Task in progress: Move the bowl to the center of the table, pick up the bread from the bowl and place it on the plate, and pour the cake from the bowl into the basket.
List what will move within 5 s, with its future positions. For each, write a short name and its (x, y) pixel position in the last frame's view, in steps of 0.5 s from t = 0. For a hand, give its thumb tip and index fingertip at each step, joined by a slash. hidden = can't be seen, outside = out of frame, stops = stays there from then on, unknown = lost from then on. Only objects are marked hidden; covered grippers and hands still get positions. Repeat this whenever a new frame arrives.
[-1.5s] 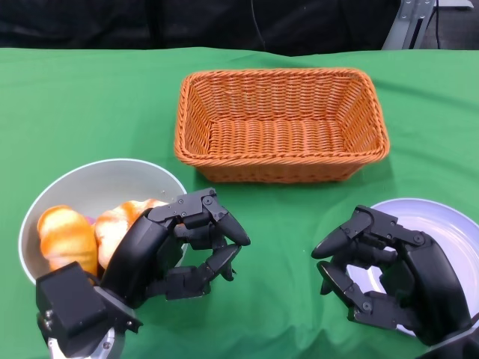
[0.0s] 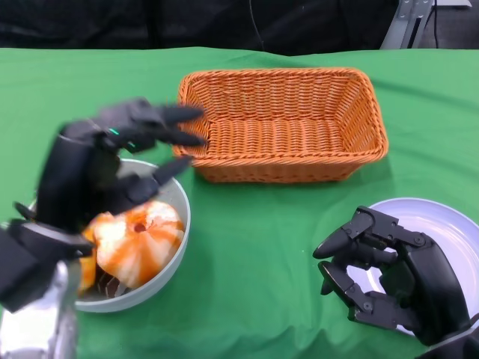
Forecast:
grey bowl: (105, 236) (105, 236) (105, 236) (105, 236) (107, 236) (114, 240) (126, 244) (150, 242) (186, 250) (222, 267) (242, 274)
golden ring bread: (67, 250) (67, 250) (67, 250) (67, 250) (70, 252) (79, 258) (91, 263) (115, 257) (150, 264) (184, 276) (202, 277)
pale orange-striped ring bread: (139, 242) (139, 242) (139, 242) (139, 242) (141, 242) (149, 243) (161, 247) (185, 244) (219, 256) (255, 280) (272, 295)
pink cake slice: hidden hidden hidden (94, 235) (94, 235) hidden hidden hidden hidden (216, 263) (224, 262)
chocolate cake slice: (115, 280) (115, 280) (115, 280) (115, 280) (118, 281) (128, 285) (140, 289) (162, 285) (194, 296) (223, 314) (233, 320)
left robot hand: (191, 159)/(204, 112) (134, 162)/(134, 114) (76, 164)/(64, 115) (46, 168)/(31, 128) (56, 178)/(53, 153) (67, 189)/(71, 167) (80, 198)/(85, 174) (109, 201)/(110, 174) (143, 208)/(146, 177) (180, 216)/(188, 181) (206, 212)/(215, 178)

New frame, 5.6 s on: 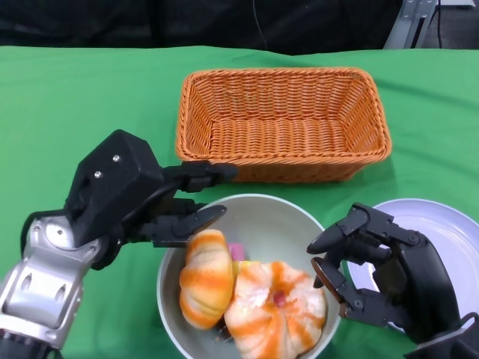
golden ring bread: (207, 278) (209, 272) (211, 268) stops
left robot hand: (225, 209)/(237, 171) (211, 187)/(222, 143) (194, 169)/(205, 122) (154, 174)/(171, 148) (116, 186)/(136, 181) (117, 187)/(134, 183) (128, 190)/(141, 187) (139, 188)/(146, 185) (139, 184)/(147, 182) (132, 185)/(145, 183) (125, 184)/(140, 182)
right robot hand: (312, 260)/(308, 251) (312, 260)/(308, 252) (312, 262)/(308, 253) (312, 264)/(309, 256) (311, 268)/(305, 256) (298, 278)/(275, 241) (273, 291)/(222, 225) (253, 302)/(190, 242) (244, 314)/(179, 264) (238, 317)/(176, 273) (234, 316)/(174, 275)

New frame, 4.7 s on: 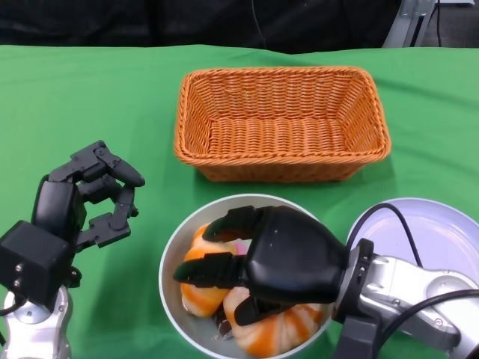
golden ring bread: (210, 268) (210, 268) (210, 268) (210, 268) (210, 268) (210, 268) (212, 262) (218, 248) (223, 234) (227, 228) (248, 218)
pale orange-striped ring bread: (274, 306) (274, 307) (274, 308) (273, 309) (269, 309) (266, 308) (263, 307) (263, 305) stops
chocolate cake slice: (234, 319) (234, 319) (234, 319) (234, 319) hidden hidden hidden hidden (232, 310) stops
left robot hand: (129, 185)/(144, 183) (123, 183)/(138, 180) (116, 180)/(132, 177) (112, 178)/(128, 175) (112, 177)/(128, 174) (113, 176)/(129, 173) (113, 176)/(128, 173) (111, 177)/(127, 175) (110, 179)/(126, 177) stops
right robot hand: (236, 319)/(174, 276) (232, 315)/(174, 274) (228, 311)/(174, 273) (223, 307)/(173, 271) (217, 305)/(172, 271) (210, 303)/(170, 271) (207, 295)/(172, 264) (209, 278)/(178, 249) (211, 261)/(184, 233) (216, 253)/(193, 223) (238, 242)/(217, 209)

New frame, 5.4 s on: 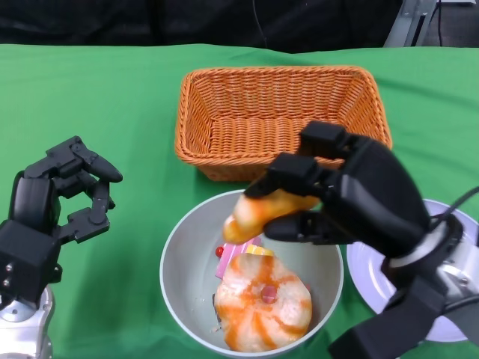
golden ring bread: (275, 207) (335, 191) (400, 212) (416, 242) (420, 265) (420, 281) (417, 279) (416, 270) (414, 269) (412, 268) (409, 262)
right robot hand: (264, 230)/(245, 194) (321, 210)/(310, 171) (392, 214)/(393, 174) (415, 232)/(416, 198) (420, 250)/(420, 219) (417, 264)/(418, 234) (411, 269)/(412, 232) (410, 271)/(410, 223) (410, 277)/(409, 221) (409, 282)/(407, 218) (410, 285)/(411, 210)

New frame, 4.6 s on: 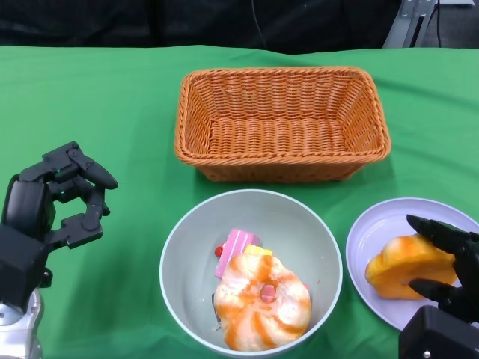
golden ring bread: (412, 268) (408, 261) (407, 259) (407, 261) hidden (407, 263) stops
pale orange-striped ring bread: (263, 302) (263, 302) (263, 302) (263, 302) (263, 302) (263, 302) (263, 302) (259, 305) (253, 308) stops
left robot hand: (100, 188)/(117, 186) (100, 189)/(117, 187) (102, 190)/(119, 188) (104, 191)/(121, 189) (107, 192)/(125, 191) (115, 194)/(132, 193) (119, 194)/(136, 194) (121, 196)/(138, 196) (122, 198)/(140, 198) stops
right robot hand: (409, 283)/(407, 218) (410, 286)/(412, 209) (387, 284)/(385, 201) (348, 280)/(338, 195) (308, 283)/(286, 197) (288, 301)/(250, 226) (278, 308)/(236, 239) (274, 316)/(229, 249) (269, 325)/(223, 260) (267, 328)/(220, 265) (266, 326)/(220, 263)

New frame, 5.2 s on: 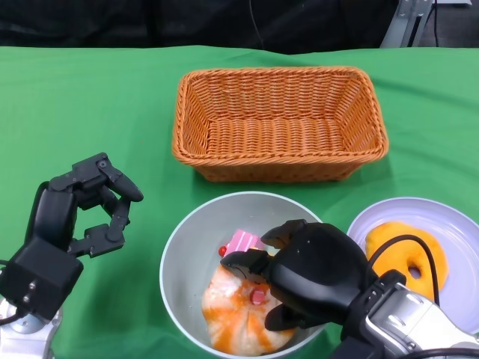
grey bowl: (251, 276) (249, 275) (247, 275) (245, 275) (241, 274) (237, 274) (231, 277) (228, 280) stops
pale orange-striped ring bread: (251, 307) (247, 305) (245, 304) (241, 302) (234, 300) (232, 300) (238, 306) (243, 310) stops
pink cake slice: (242, 255) (241, 254) (240, 254) (239, 253) (238, 252) (237, 251) (232, 256) (228, 259) stops
right robot hand: (266, 324)/(221, 262) (259, 321)/(217, 262) (255, 319)/(214, 262) (249, 316)/(211, 261) (240, 311)/(208, 260) (235, 307)/(204, 262) (235, 310)/(197, 269) (238, 312)/(196, 273) (247, 311)/(204, 272) (264, 327)/(203, 275) (274, 330)/(208, 276)

